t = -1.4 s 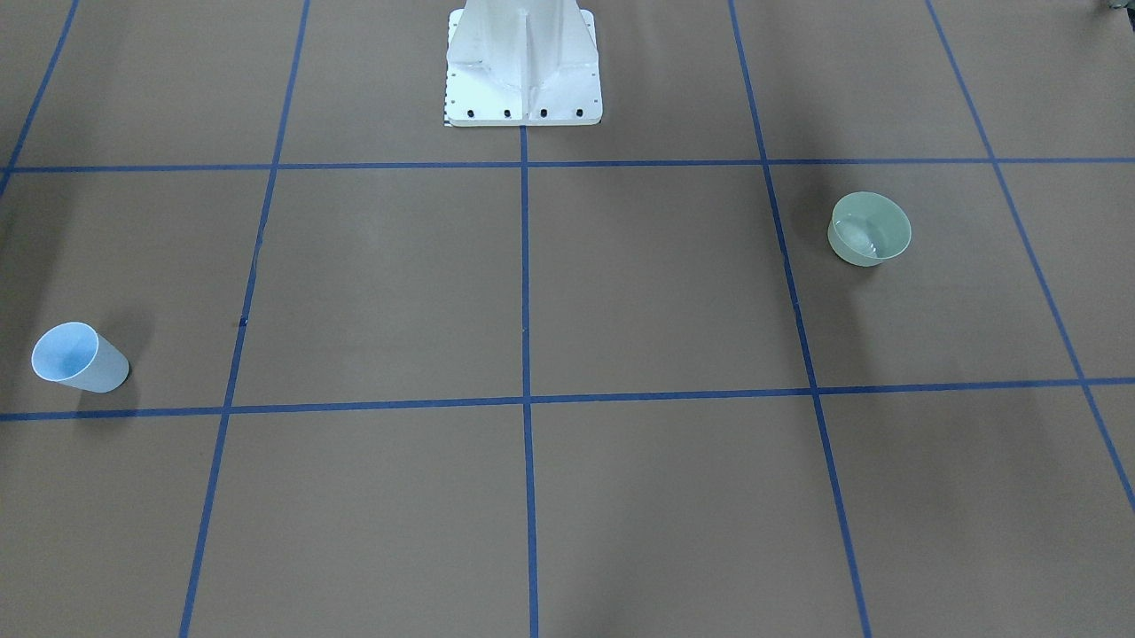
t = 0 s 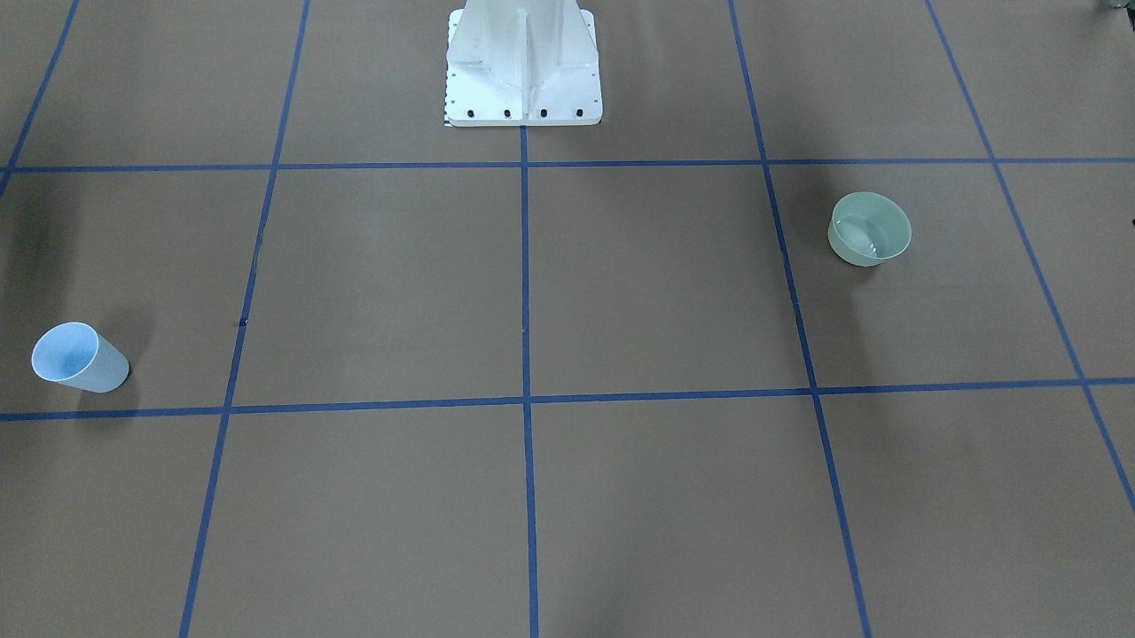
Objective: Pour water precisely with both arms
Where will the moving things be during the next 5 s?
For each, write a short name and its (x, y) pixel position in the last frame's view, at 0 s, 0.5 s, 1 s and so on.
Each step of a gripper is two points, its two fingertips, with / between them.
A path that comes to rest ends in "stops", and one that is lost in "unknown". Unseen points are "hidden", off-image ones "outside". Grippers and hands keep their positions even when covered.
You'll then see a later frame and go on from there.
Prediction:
pale green bowl: (869, 229) (869, 229) (867, 229) (859, 229) (852, 229) (770, 250) (656, 281) (546, 311) (527, 314) (521, 313) (518, 312)
robot's left gripper: outside/(1101, 235) (1041, 266)/(986, 249) (968, 259)/(916, 244) (927, 259)/(882, 245) (887, 251)/(883, 250) (852, 241)/(850, 241) (716, 284)/(715, 284) (582, 325)/(581, 324) (554, 326)/(552, 326) (573, 325)/(528, 317) (704, 297)/(635, 282)

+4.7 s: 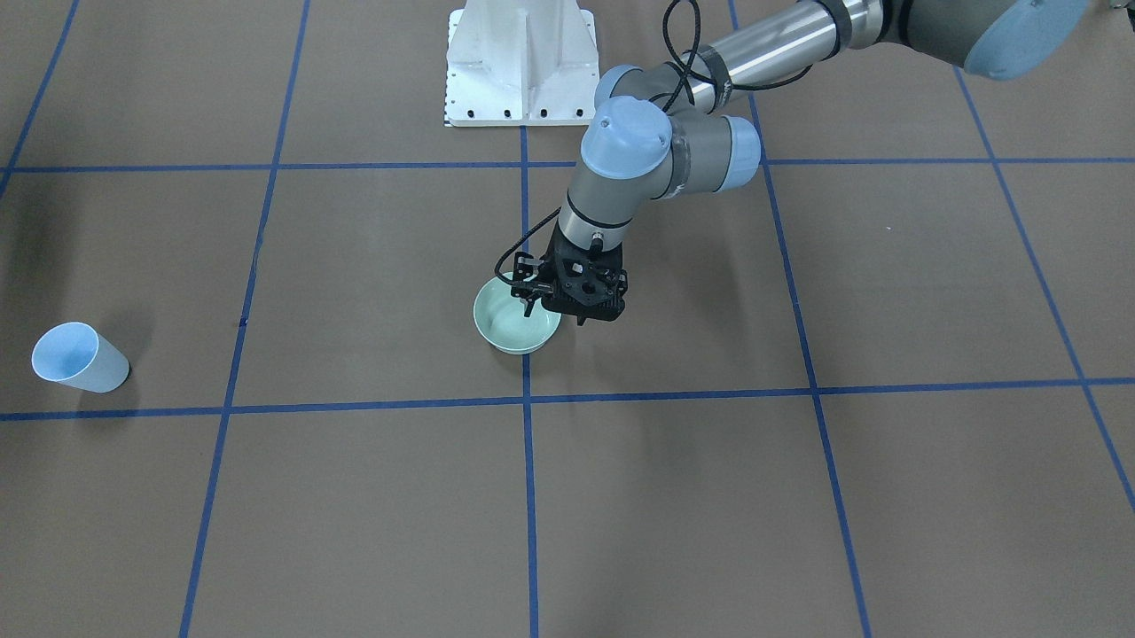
robot's left gripper: (613, 314)/(546, 303) (827, 294)/(754, 275) (1101, 289)/(1019, 261) outside outside outside outside outside outside outside outside
robot's right gripper: outside outside outside (114, 301)/(40, 279) (156, 320)/(94, 290) (153, 348)/(98, 315) (133, 361)/(79, 325) (113, 369)/(60, 332) (88, 383)/(36, 345) (76, 392)/(28, 355) (57, 401)/(16, 371)

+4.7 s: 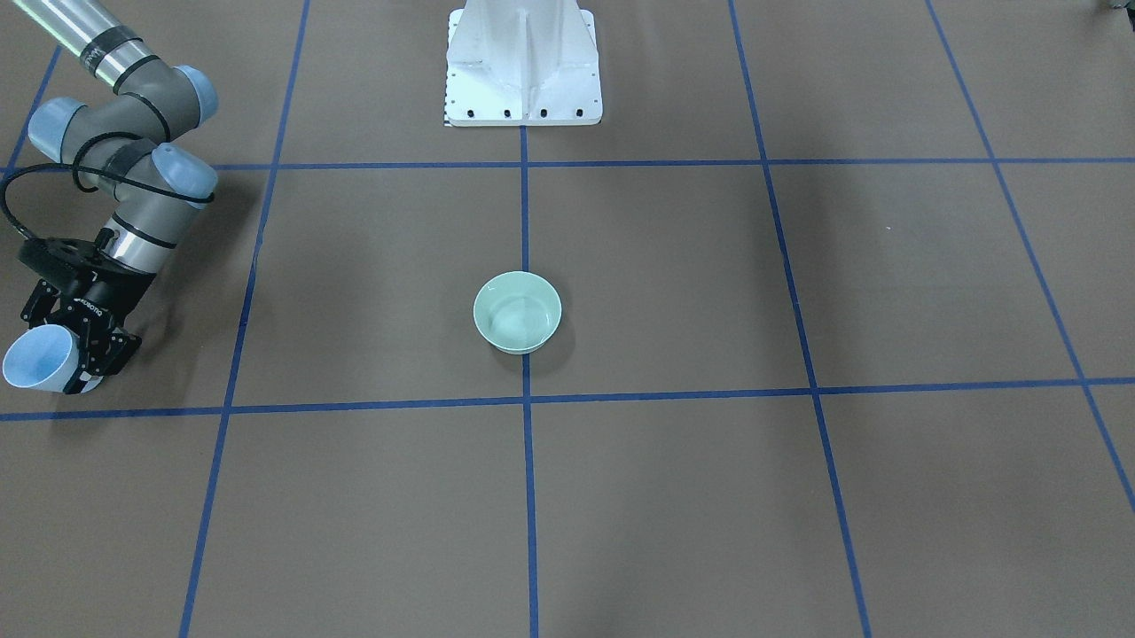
light blue cup: (51, 360) (71, 372) (90, 384) (142, 377) (240, 342) (337, 307) (397, 287) (425, 280) (450, 271) (473, 260) (485, 253)
robot's right gripper: (64, 393)/(25, 364) (55, 411)/(12, 381) (102, 423)/(47, 404) (209, 397)/(146, 404) (313, 349)/(259, 376) (394, 299)/(358, 338) (435, 288)/(413, 329) (449, 280)/(428, 321) (467, 259)/(443, 300) (487, 248)/(461, 287) (492, 241)/(465, 279)

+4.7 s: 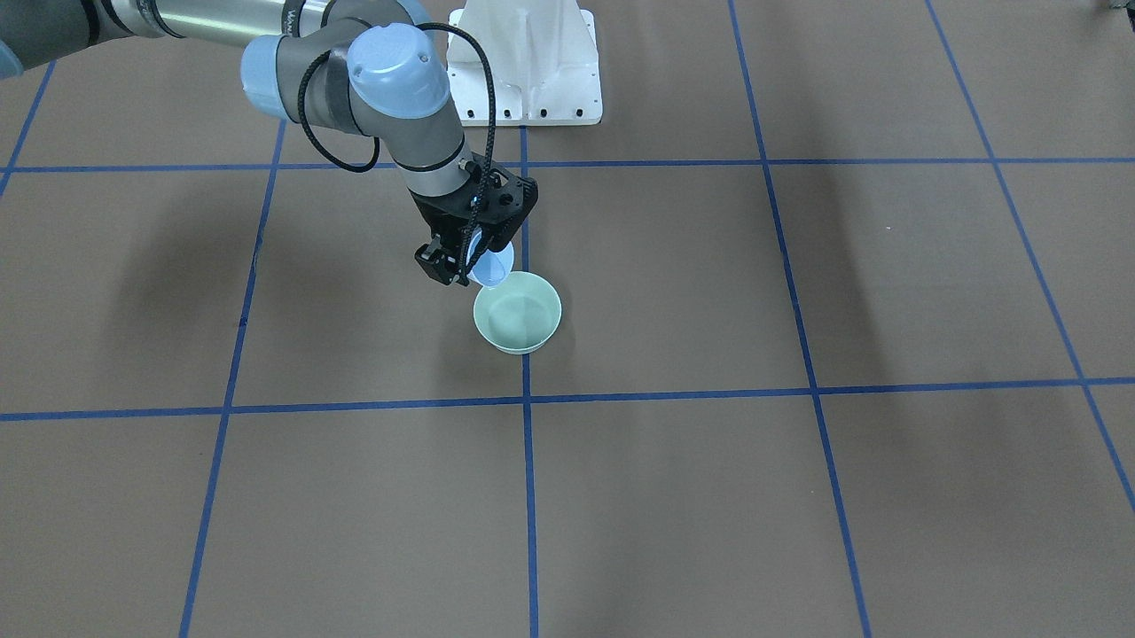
light blue cup: (484, 255) (485, 252) (485, 248) (484, 243) (486, 243) (489, 243) (491, 243) (496, 243) (490, 249) (448, 274) (344, 290)
robot's right gripper: (490, 245)/(463, 283) (495, 240)/(467, 277) (502, 244)/(472, 280) (499, 235)/(466, 269) (497, 233)/(463, 266) (500, 240)/(465, 270) (502, 239)/(467, 267) (506, 237)/(471, 265) (506, 248)/(469, 280) (465, 274)/(418, 306) (381, 300)/(326, 329)

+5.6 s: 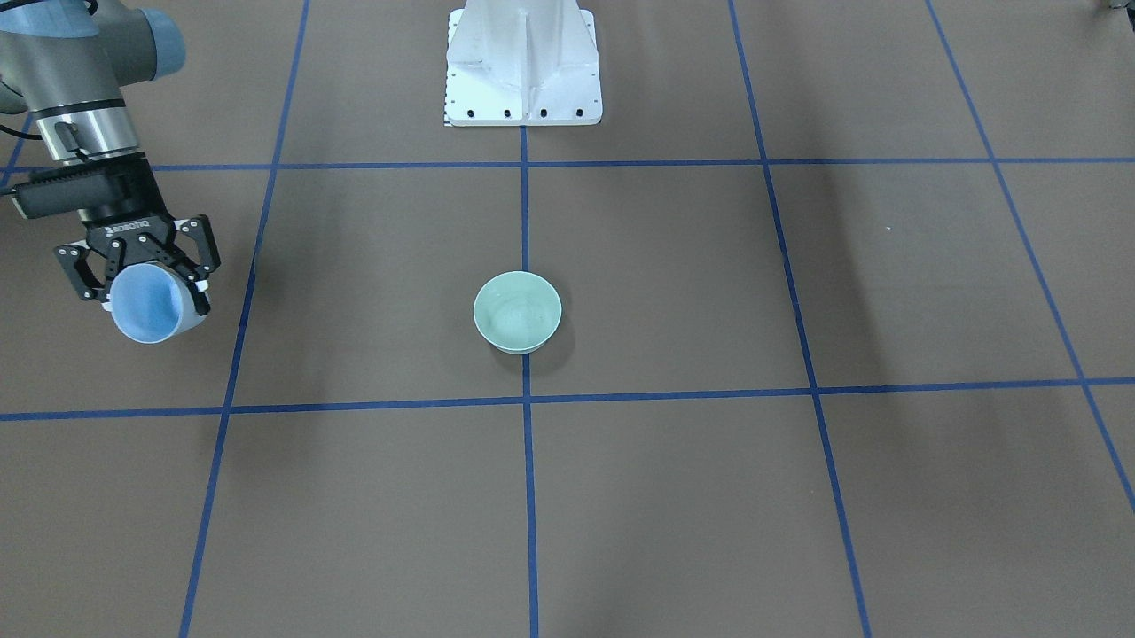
light blue cup: (154, 301) (127, 306) (125, 315) (141, 326) stops
robot's left gripper: outside outside outside outside outside outside outside outside outside/(1118, 250) (1033, 286)/(968, 286) (912, 317)/(843, 313)
robot's right gripper: (204, 317)/(140, 332) (144, 330)/(82, 332) (159, 335)/(102, 332) (170, 354)/(116, 350) (183, 355)/(115, 351) (182, 347)/(110, 343) (166, 337)/(88, 335) (132, 362)/(50, 366) (66, 387)/outside outside outside

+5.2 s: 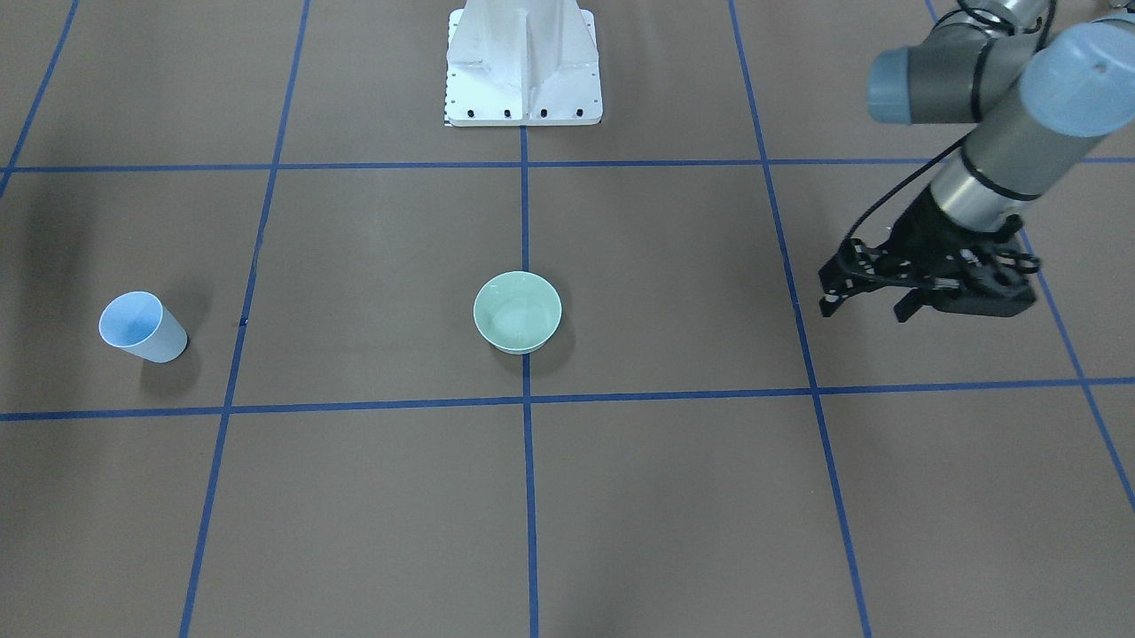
pale green bowl: (518, 312) (518, 312) (518, 312) (518, 312) (518, 312) (520, 311) (590, 309) (714, 308) (819, 308) (869, 311) (918, 315)
robot's left gripper: (849, 324)/(781, 315) (708, 324)/(644, 320) (628, 324)/(567, 328) (592, 317)/(534, 322) (564, 316)/(543, 318) (547, 313)/(546, 314) (623, 322)/(621, 322) (798, 323)/(797, 323) (929, 320)/(928, 319) (953, 328)/(952, 328) (960, 336)/(956, 334)

